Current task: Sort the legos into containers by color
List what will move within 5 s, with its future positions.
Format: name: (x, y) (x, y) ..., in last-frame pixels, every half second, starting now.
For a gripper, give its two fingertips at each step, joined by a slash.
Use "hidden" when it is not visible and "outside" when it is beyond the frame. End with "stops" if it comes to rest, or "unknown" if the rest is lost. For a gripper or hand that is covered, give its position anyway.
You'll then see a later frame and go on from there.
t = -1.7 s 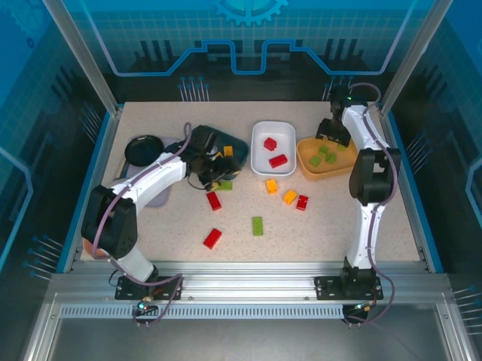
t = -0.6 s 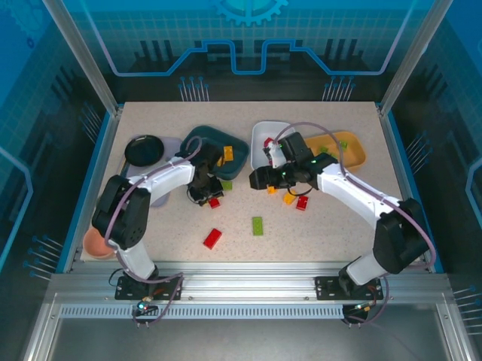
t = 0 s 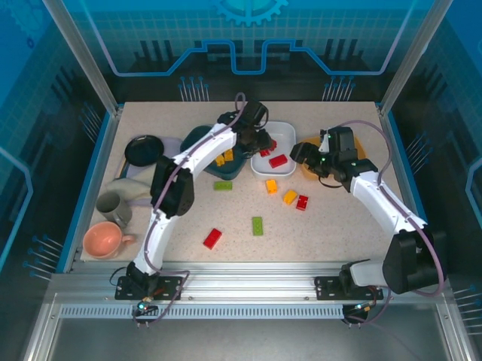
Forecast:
long green lego brick: (258, 226) (258, 226) (258, 226) (258, 226) (259, 226) (260, 226) (283, 204) (321, 168) stops
robot's left gripper: (260, 151)/(267, 148) (261, 153)/(277, 147) (244, 152)/(261, 145) (226, 209)/(243, 202) (208, 217)/(223, 206) (197, 220)/(210, 208) (204, 209)/(217, 196) (240, 178)/(256, 168) (233, 183)/(250, 175) (203, 211)/(222, 204) (193, 241)/(215, 241)
robot's right gripper: (293, 153)/(307, 162) (296, 156)/(310, 165) (280, 180)/(297, 179) (265, 221)/(281, 212) (257, 232)/(274, 225) (255, 231)/(266, 228) (271, 206)/(278, 206) (323, 160)/(329, 163) (314, 151)/(329, 159) (264, 181)/(282, 180) (252, 222)/(267, 214)

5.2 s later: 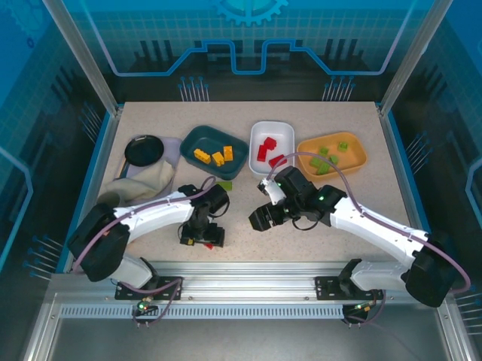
long red lego brick: (212, 238) (223, 223) (234, 207) (247, 194) (260, 180) (270, 169) hidden hidden hidden (270, 169) hidden
yellow lego brick: hidden hidden (271, 187) (271, 187) (271, 187) (271, 187) hidden hidden hidden hidden (228, 164)
robot's left gripper: (194, 244)/(216, 246) (206, 241)/(216, 243) (237, 200)/(246, 201) (265, 165)/(273, 162) (269, 168)/(276, 163) (267, 169)/(279, 157) (253, 187)/(273, 179) (261, 192)/(279, 188) (266, 189)/(273, 188) (238, 173)/(246, 171) (222, 163)/(229, 163)
robot's right gripper: (252, 222)/(266, 214) (259, 220)/(273, 214) (282, 179)/(297, 180) (289, 150)/(303, 156) (292, 150)/(306, 157) (293, 150)/(308, 156) (294, 182)/(310, 182) (293, 187)/(309, 188) (296, 185)/(310, 188) (283, 181)/(297, 181) (261, 169)/(275, 171)

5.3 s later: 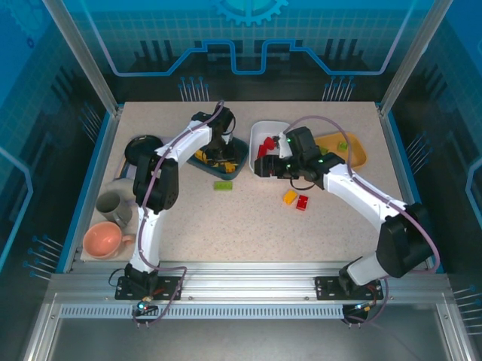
long green lego brick: (223, 186) hidden hidden hidden hidden hidden hidden hidden (347, 162) stops
robot's left gripper: (220, 166)/(234, 165) (187, 167)/(209, 159) (165, 208)/(187, 194) (164, 214)/(185, 200) (164, 213)/(186, 200) (197, 203)/(217, 193) (251, 170)/(271, 163) (274, 167)/(294, 161) (277, 170)/(297, 165) (271, 190)/(291, 186) (275, 203)/(293, 192)
robot's right gripper: (256, 168)/(272, 169) (220, 197)/(246, 190) (212, 191)/(238, 189) (211, 188)/(232, 188) (215, 188)/(230, 188) (248, 184)/(265, 183) (337, 156)/(354, 158) (341, 148)/(356, 153) (336, 153)/(355, 163) (313, 150)/(336, 158) (311, 202)/(333, 206)

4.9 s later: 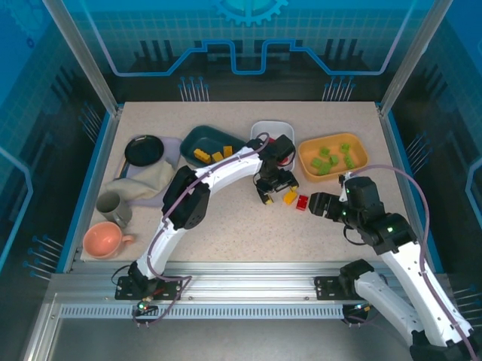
yellow lego brick: (290, 197) (290, 197) (291, 198) (286, 196) (260, 176) (235, 156) (219, 147) (210, 147) (208, 147) hidden hidden
white container: (272, 150) (272, 150) (270, 151) (266, 159) stops
small red lego brick: (270, 144) (269, 143) (266, 144) (260, 153) stops
long red lego brick: (279, 160) hidden hidden hidden hidden (275, 170) stops
robot's left gripper: (272, 202)/(291, 192) (282, 202)/(297, 190) (283, 204)/(294, 195) (284, 206)/(292, 199) (282, 197)/(290, 191) (254, 167)/(264, 161) (200, 144)/(208, 138) (200, 149)/(211, 140) (219, 143)/(240, 132) (228, 188)/(249, 184) (226, 185)/(247, 181)
robot's right gripper: (314, 200)/(336, 205) (306, 204)/(327, 206) (309, 204)/(329, 207) (308, 205)/(328, 208) (307, 203)/(327, 207) (298, 181)/(315, 184) (269, 158)/(286, 160) (261, 152)/(278, 156) (293, 189)/(313, 195) (294, 203)/(309, 208) (297, 199)/(305, 201)

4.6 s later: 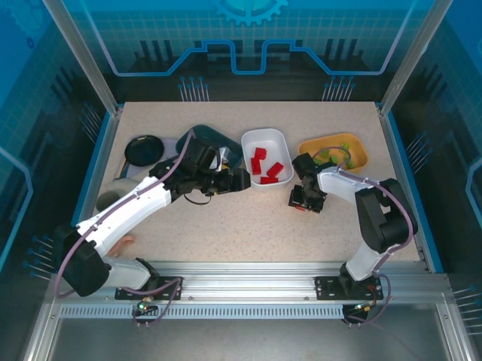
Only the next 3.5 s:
short red lego brick: (302, 202) hidden hidden (276, 154) stops
robot's left gripper: (228, 188)/(249, 184) (224, 182)/(245, 177) (212, 159)/(234, 150) (208, 163)/(230, 154) (192, 171)/(217, 161) (153, 191)/(182, 188) (151, 186)/(177, 183) (151, 180)/(176, 176)
robot's right gripper: (295, 205)/(309, 209) (291, 189)/(299, 189) (269, 153)/(277, 153) (269, 152)/(283, 152) (273, 145)/(302, 145) (321, 188)/(349, 190) (314, 178)/(340, 176) (315, 177)/(340, 175)

